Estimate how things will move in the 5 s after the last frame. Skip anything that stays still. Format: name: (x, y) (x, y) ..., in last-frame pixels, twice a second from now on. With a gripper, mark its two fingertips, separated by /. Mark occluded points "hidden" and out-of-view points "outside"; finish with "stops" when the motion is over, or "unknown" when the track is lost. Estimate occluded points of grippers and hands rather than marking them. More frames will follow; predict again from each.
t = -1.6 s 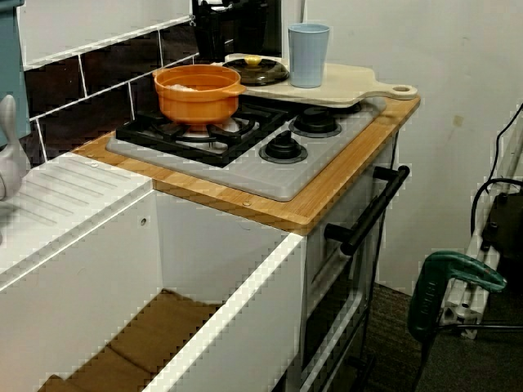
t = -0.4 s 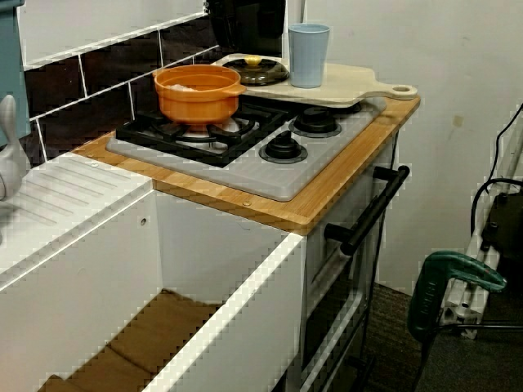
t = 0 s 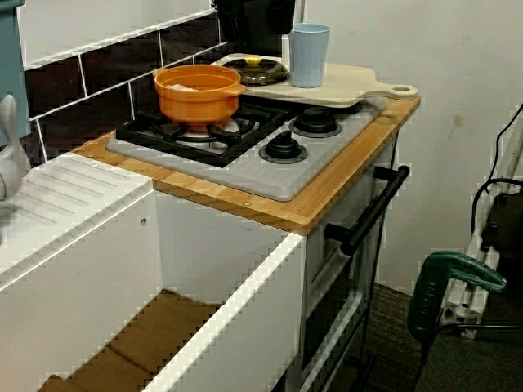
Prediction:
black robot gripper: (236, 43)/(280, 33) (267, 39)/(308, 30) (292, 44)/(329, 35) (307, 64)/(340, 53) (322, 84)/(351, 70) (336, 86)/(365, 73) (344, 86)/(374, 73) (344, 82)/(373, 68) (344, 79)/(372, 64) (342, 75)/(369, 61) (339, 72)/(364, 59)

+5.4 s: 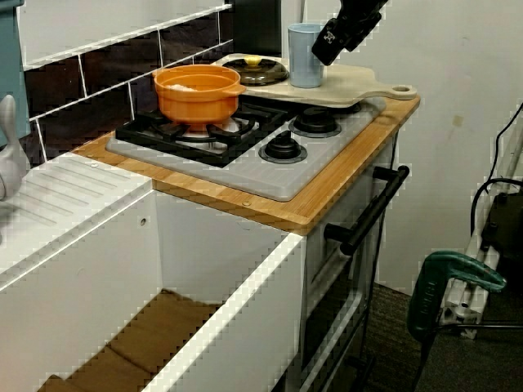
light blue plastic cup: (308, 55) (303, 55) (301, 55) (301, 55) (298, 54) (295, 53) (294, 54) (298, 55) (302, 57) stops
black robot gripper: (320, 62)/(347, 49) (310, 63)/(336, 50) (304, 64)/(330, 50) (305, 64)/(330, 50) (301, 62)/(327, 48) (296, 60)/(322, 46) (295, 55)/(322, 40) (300, 45)/(327, 29) (304, 35)/(332, 18) (290, 32)/(317, 15) (284, 35)/(311, 18)

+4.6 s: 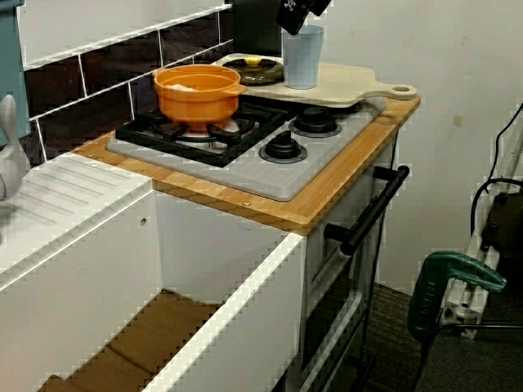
light blue plastic cup: (302, 57) (302, 57) (302, 57) (302, 57) (301, 57) (299, 56) (296, 52) (292, 43) (288, 33) (269, 19) (254, 11)
black robot gripper: (287, 32)/(315, 14) (283, 36)/(310, 19) (279, 40)/(306, 25) (275, 44)/(302, 30) (275, 49)/(296, 38) (277, 53)/(291, 46) (277, 51)/(287, 46) (275, 39)/(285, 34) (274, 27)/(283, 22) (260, 10)/(269, 8) (249, 0)/(258, 0)

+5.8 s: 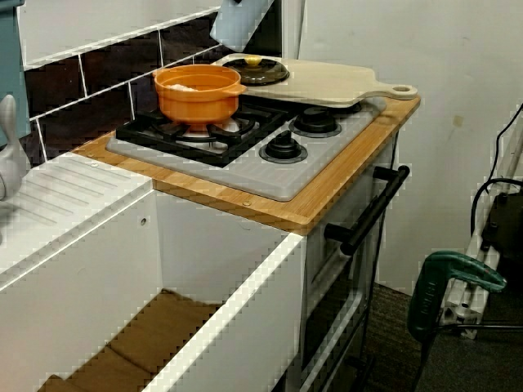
light blue plastic cup: (240, 18) (231, 15) (222, 13) (217, 13) (216, 16) (214, 19) (216, 23) (223, 29) (230, 34) (233, 31) (227, 23)
black robot gripper: (237, 2)/(246, 0) (228, 1)/(237, 0) (220, 0)/(229, 0) (216, 0)/(225, 0) (216, 1)/(224, 0) (215, 1)/(224, 0) (218, 4)/(226, 2) (226, 10)/(234, 7) (234, 16)/(242, 12) (234, 13)/(242, 9) (225, 7)/(233, 4)

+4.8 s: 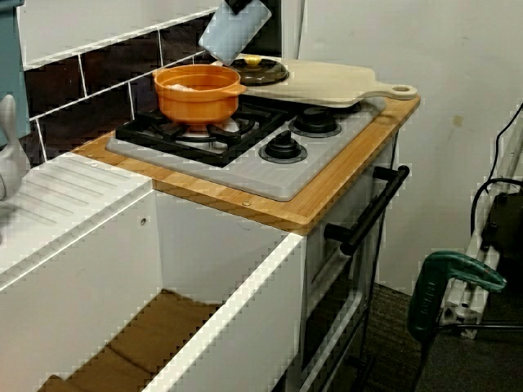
light blue plastic cup: (235, 29) (215, 14) (206, 9) (219, 12) (245, 19) (271, 25) (294, 32) (313, 39) (332, 47) (347, 53) (347, 54)
black robot gripper: (234, 11)/(242, 7) (211, 2)/(220, 1) (199, 0)/(208, 0) (209, 4)/(218, 3) (231, 10)/(241, 8) (254, 16)/(263, 13) (275, 23)/(285, 18) (295, 30)/(305, 26) (315, 37)/(325, 33) (330, 45)/(343, 40) (324, 51)/(349, 43)

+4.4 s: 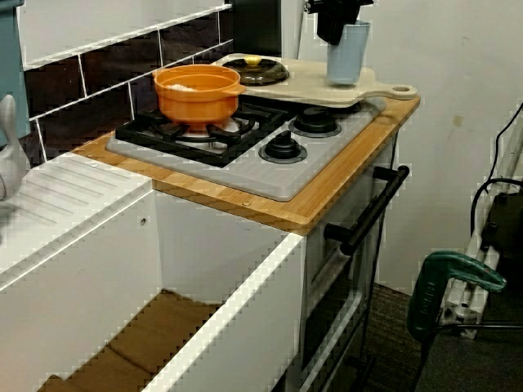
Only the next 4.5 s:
black robot gripper: (331, 43)/(342, 39) (325, 50)/(348, 43) (314, 51)/(344, 42) (294, 44)/(325, 35) (274, 37)/(306, 28) (255, 34)/(289, 24) (246, 42)/(279, 31) (238, 50)/(270, 39) (237, 56)/(270, 46) (236, 63)/(269, 53)

